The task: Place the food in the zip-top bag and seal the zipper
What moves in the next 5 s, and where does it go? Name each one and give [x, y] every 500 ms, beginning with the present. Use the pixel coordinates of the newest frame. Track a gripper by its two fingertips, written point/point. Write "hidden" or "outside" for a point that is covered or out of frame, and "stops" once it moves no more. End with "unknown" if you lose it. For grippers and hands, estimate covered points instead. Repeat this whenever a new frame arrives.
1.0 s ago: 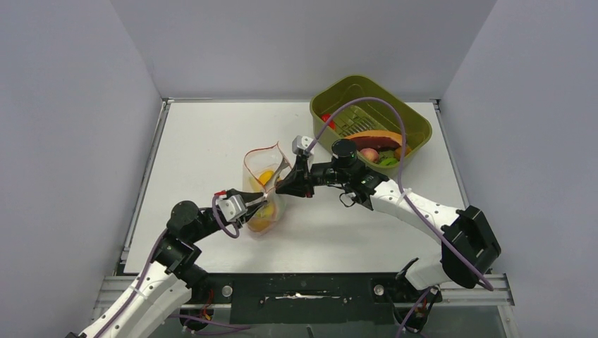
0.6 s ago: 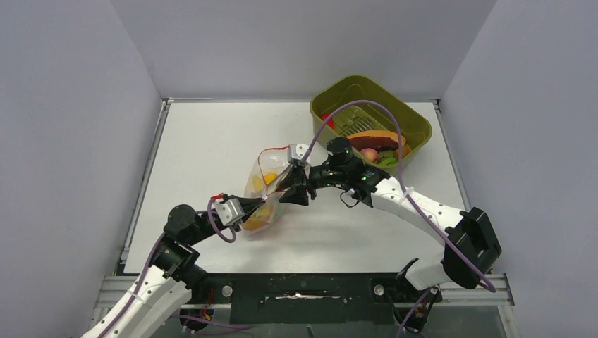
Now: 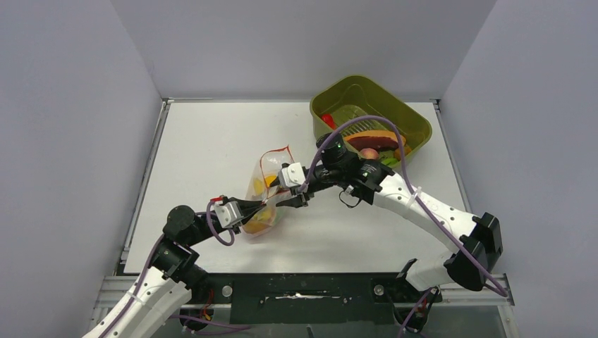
clear zip-top bag with red zipper and toy food: [267, 192] [267, 192] [267, 193] [268, 195] [269, 198] [271, 199] [272, 198] [271, 198] [270, 197] [273, 201] [278, 202]
robot's left gripper: [267, 203]/[267, 203] [267, 203]/[267, 203] [267, 203]/[267, 203] [267, 206]/[267, 206] [265, 207]/[265, 207] [266, 202]/[269, 207] [267, 195]/[270, 202] [268, 195]/[269, 198] [269, 196]/[269, 196] [262, 193]/[262, 193] [252, 186]/[252, 186]
robot's right gripper: [275, 203]/[270, 188] [268, 204]/[264, 192] [266, 205]/[263, 198] [264, 203]/[263, 201] [271, 197]/[270, 195] [274, 193]/[274, 191] [274, 193]/[273, 191] [274, 192]/[273, 191] [274, 193]/[273, 192] [281, 185]/[281, 183] [299, 174]/[299, 172]

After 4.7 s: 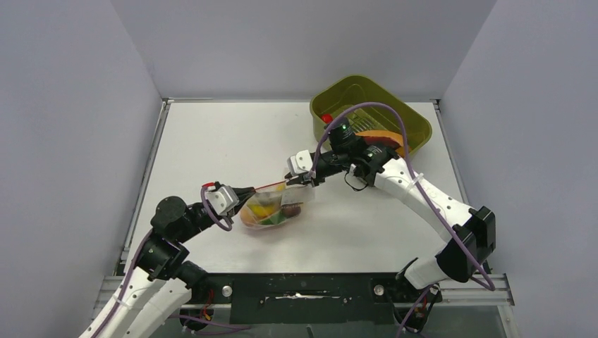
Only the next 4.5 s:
clear zip-top bag with red zipper and toy food: [275, 204] [281, 199] [288, 199] [293, 216] [298, 234] [292, 218] [285, 208] stops
robot's left gripper: [255, 189]/[255, 189] [250, 185]/[250, 185] [246, 181]/[246, 181] [253, 191]/[253, 191] [259, 203]/[259, 203] [255, 191]/[255, 191] [242, 174]/[243, 175] [225, 158]/[244, 160] [219, 145]/[240, 144] [213, 137]/[235, 136]
robot's right gripper: [287, 180]/[287, 179] [314, 169]/[313, 168] [335, 167]/[335, 165] [343, 177]/[343, 175] [339, 195]/[339, 193] [328, 174]/[333, 154] [332, 140]/[355, 125] [342, 135]/[368, 132] [343, 138]/[369, 139] [351, 134]/[377, 135]

